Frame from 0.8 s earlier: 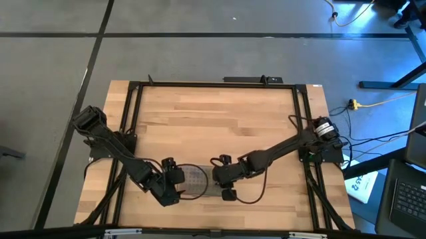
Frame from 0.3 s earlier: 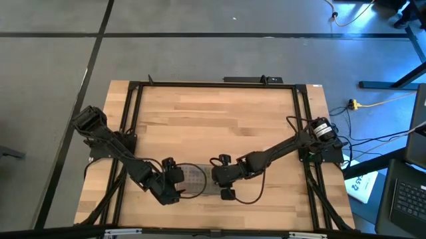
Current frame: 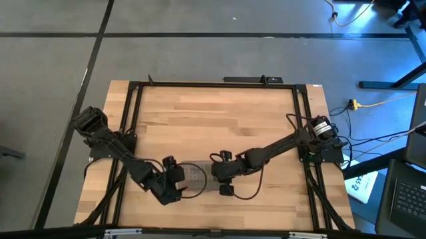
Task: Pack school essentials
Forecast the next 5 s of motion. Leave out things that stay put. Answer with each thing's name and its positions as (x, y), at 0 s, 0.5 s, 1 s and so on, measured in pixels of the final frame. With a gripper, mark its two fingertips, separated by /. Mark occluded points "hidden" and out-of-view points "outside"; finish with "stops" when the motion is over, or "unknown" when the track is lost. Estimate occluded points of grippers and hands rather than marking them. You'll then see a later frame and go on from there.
translucent gray plastic case: (198, 176) (200, 158) (201, 151) stops
robot's left gripper: (183, 169)/(186, 187) (184, 156)/(187, 173) (183, 149)/(186, 167) (178, 152)/(178, 171) (179, 146)/(181, 163) (167, 131)/(170, 140) (155, 122)/(157, 127) (150, 123)/(150, 124) (151, 136)/(151, 136) (154, 145)/(154, 145) (158, 151)/(158, 151)
robot's right gripper: (215, 177)/(215, 173) (213, 159)/(214, 155) (213, 148)/(214, 144) (221, 136)/(222, 132) (235, 121)/(237, 117) (254, 115)/(255, 111) (269, 117)/(271, 114) (265, 127)/(266, 123) (265, 137)/(265, 133) (273, 135)/(273, 130) (273, 139)/(272, 135)

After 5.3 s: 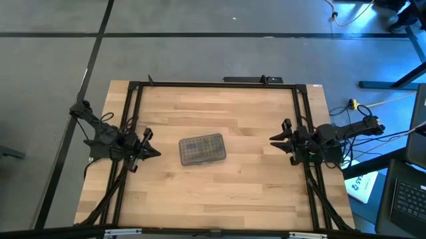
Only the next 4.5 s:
robot's right gripper: (270, 143)/(269, 139) (268, 150)/(267, 146) (270, 157)/(268, 153) stops

